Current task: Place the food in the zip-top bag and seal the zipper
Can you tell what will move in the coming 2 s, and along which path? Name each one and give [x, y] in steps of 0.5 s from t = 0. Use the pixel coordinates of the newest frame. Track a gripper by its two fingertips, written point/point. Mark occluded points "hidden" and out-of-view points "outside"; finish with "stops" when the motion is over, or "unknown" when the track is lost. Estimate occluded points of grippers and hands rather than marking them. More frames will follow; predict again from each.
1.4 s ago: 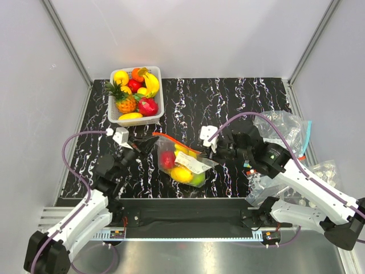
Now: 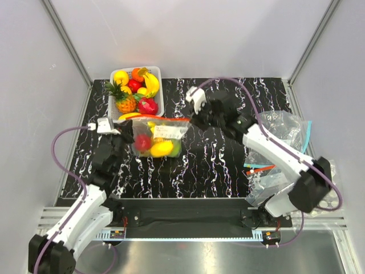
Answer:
clear zip-top bag of fruit with orange zipper: [158, 135] [159, 126] stops
robot's left gripper: [129, 120]/[130, 119] [111, 116]/[130, 112] [122, 134]/[140, 133] [120, 150]/[138, 152] [120, 150]/[138, 152]
robot's right gripper: [191, 121]/[192, 120] [189, 103]/[207, 95] [227, 131]/[246, 131] [240, 148]/[258, 150] [241, 148]/[258, 151]

